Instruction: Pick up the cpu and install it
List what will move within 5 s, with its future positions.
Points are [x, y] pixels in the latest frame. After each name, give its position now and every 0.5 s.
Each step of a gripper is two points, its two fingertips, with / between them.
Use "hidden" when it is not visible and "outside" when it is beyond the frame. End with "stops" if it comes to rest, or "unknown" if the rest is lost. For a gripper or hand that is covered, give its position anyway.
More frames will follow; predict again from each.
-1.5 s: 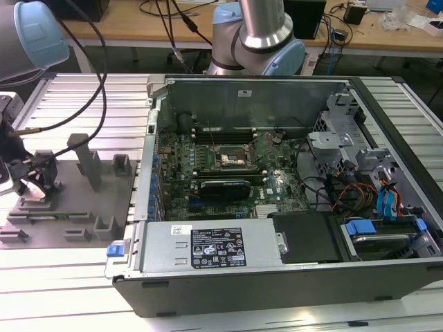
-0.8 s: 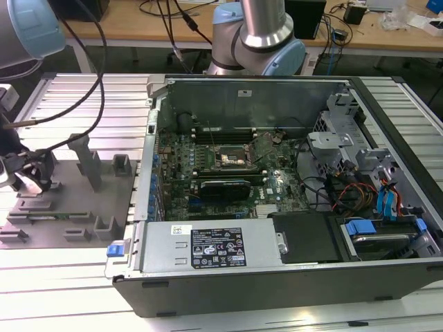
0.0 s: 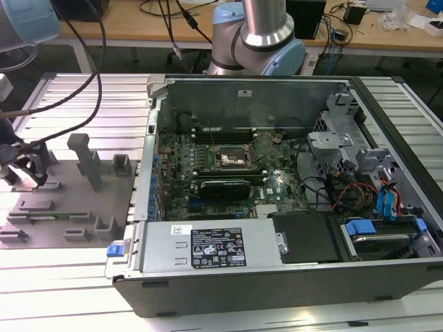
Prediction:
square silver CPU: [26, 181] [21, 175] [16, 169] [11, 162] [5, 156] [0, 150] [0, 146] [0, 141] [0, 137] hidden hidden
gripper: [45, 185]/[20, 185] [42, 181]/[17, 181] [38, 175]/[12, 175] [29, 162]/[1, 163] [25, 158]/outside [22, 153]/outside [18, 148]/outside [15, 143]/outside [13, 140]/outside [9, 135]/outside [5, 129]/outside

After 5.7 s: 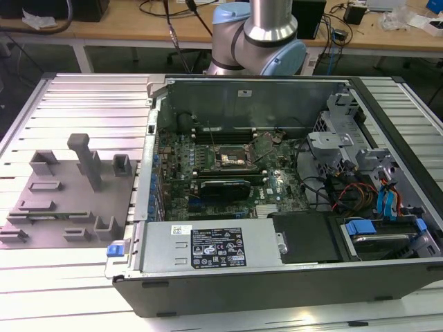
square silver CPU: hidden hidden hidden hidden hidden hidden hidden [2, 101] [14, 101] [27, 101] [39, 101]
gripper: [0, 122]/outside outside outside outside outside [2, 108]/outside [12, 108]/outside [24, 108]/outside [41, 107]/[8, 108] [52, 107]/[19, 107] [63, 107]/[31, 107]

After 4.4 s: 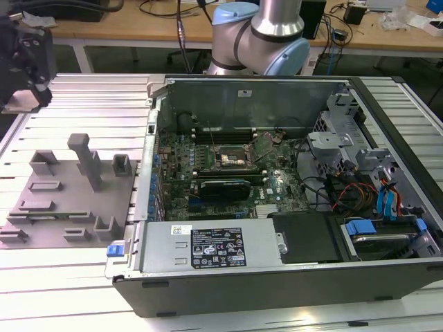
square silver CPU: [24, 101] [37, 101] [50, 101] [63, 101] [76, 101] [89, 101] [102, 101] [115, 101] [128, 101] [140, 101] [155, 101]
gripper: [50, 107]/[17, 107] [61, 107]/[28, 107] [74, 107]/[42, 107] [85, 107]/[53, 107] [103, 107]/[71, 107] [114, 106]/[82, 107] [124, 106]/[92, 107] [135, 106]/[104, 106] [147, 106]/[116, 106] [162, 106]/[131, 106] [175, 106]/[144, 106]

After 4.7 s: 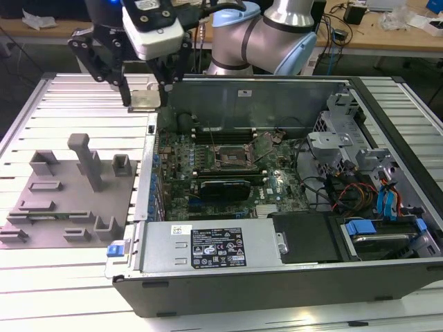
square silver CPU: [145, 101] [162, 101] [179, 101] [196, 101] [212, 101] [225, 101] [229, 102] [230, 104] [235, 110] [238, 116] [240, 120]
gripper: [166, 106]/[135, 106] [180, 106]/[149, 106] [195, 105]/[164, 106] [209, 105]/[179, 106] [227, 105]/[197, 105] [242, 105]/[212, 105] [243, 105]/[213, 105] [245, 108]/[215, 108] [249, 114]/[220, 114] [252, 120]/[224, 120] [254, 125]/[226, 126]

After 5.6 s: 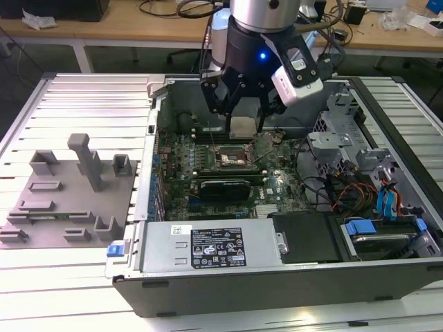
gripper: [256, 130]/[229, 130] [257, 131]/[231, 131] [255, 133]/[230, 133] [254, 134]/[229, 134] [253, 136]/[229, 136] [252, 139]/[228, 139] [251, 138]/[228, 138] [249, 133]/[227, 133] stops

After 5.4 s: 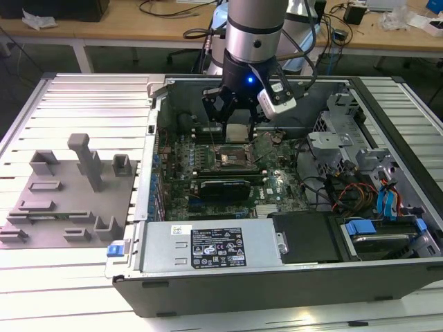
gripper: [248, 135]/[225, 135] [248, 136]/[226, 135] [249, 137]/[226, 134] [249, 138]/[227, 134] [250, 139]/[228, 133] [250, 140]/[229, 133] [250, 141]/[230, 132] [250, 143]/[232, 132] [250, 144]/[233, 132] stops

